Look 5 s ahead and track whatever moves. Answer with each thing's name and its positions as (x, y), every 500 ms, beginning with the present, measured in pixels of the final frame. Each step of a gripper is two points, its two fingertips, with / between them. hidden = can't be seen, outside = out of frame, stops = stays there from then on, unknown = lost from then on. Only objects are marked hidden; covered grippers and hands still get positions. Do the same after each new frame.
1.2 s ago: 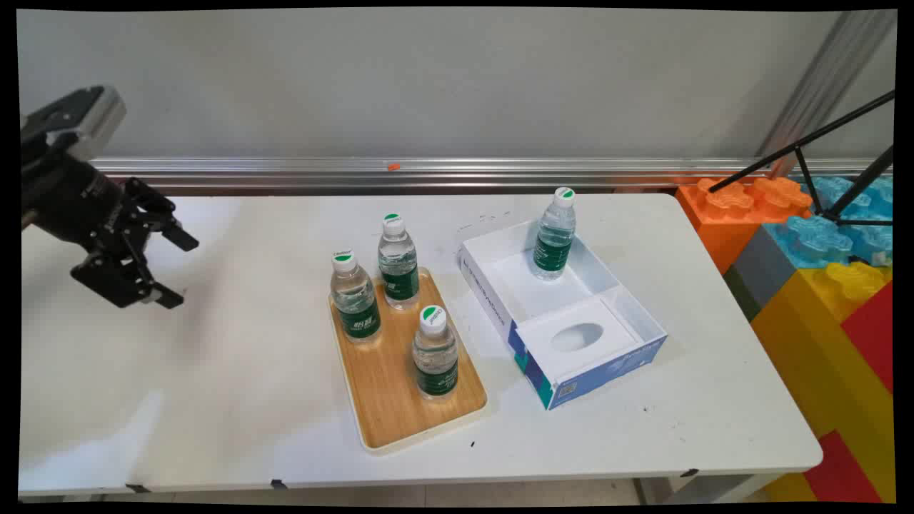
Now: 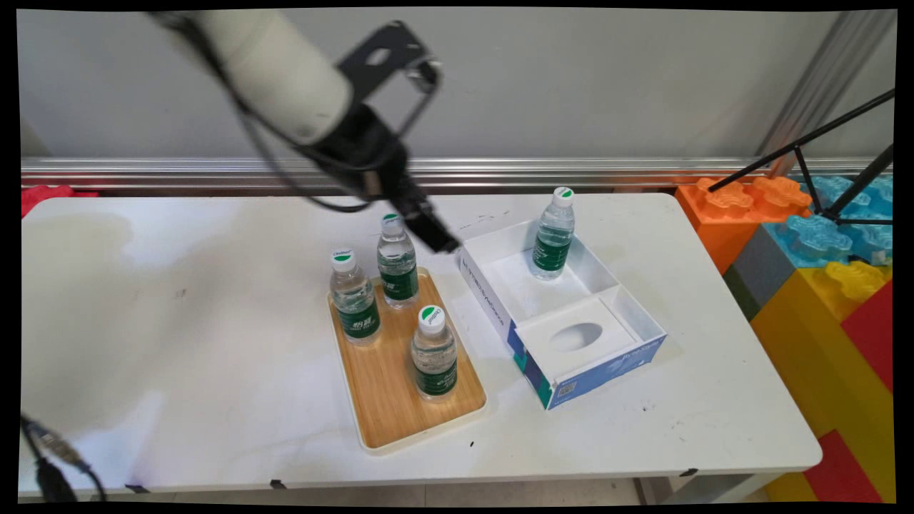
clear water bottle with green label: (554, 236) (554, 236) (554, 236) (554, 236) (554, 236) (557, 235) (557, 233) (562, 221) (569, 196) (562, 162) (512, 140)
black two-finger gripper: (456, 248)/(436, 218) (512, 247)/(489, 216) (569, 246)/(543, 214) (579, 244)/(553, 213) (581, 249)/(555, 217) (581, 250)/(556, 219) (578, 248)/(557, 223) (584, 236)/(564, 214) (592, 210)/(572, 188) (587, 174)/(568, 153) (536, 156)/(523, 131)

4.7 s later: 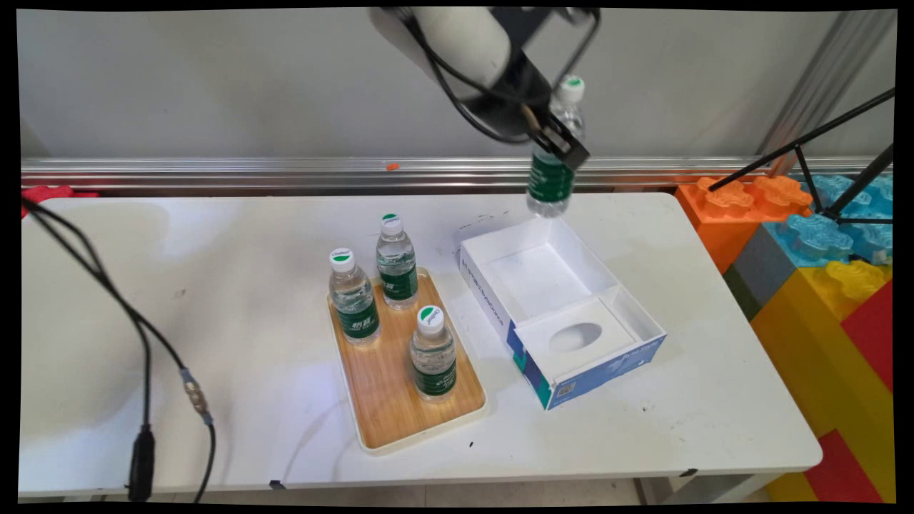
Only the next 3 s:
clear water bottle with green label: (557, 150) (490, 135) (421, 185) (351, 239) (342, 298) (354, 333) (367, 351)
black two-finger gripper: (583, 161)/(564, 140) (513, 153)/(502, 127) (443, 207)/(437, 174) (373, 264)/(370, 225) (361, 322)/(360, 282) (373, 355)/(369, 317) (385, 371)/(380, 334)

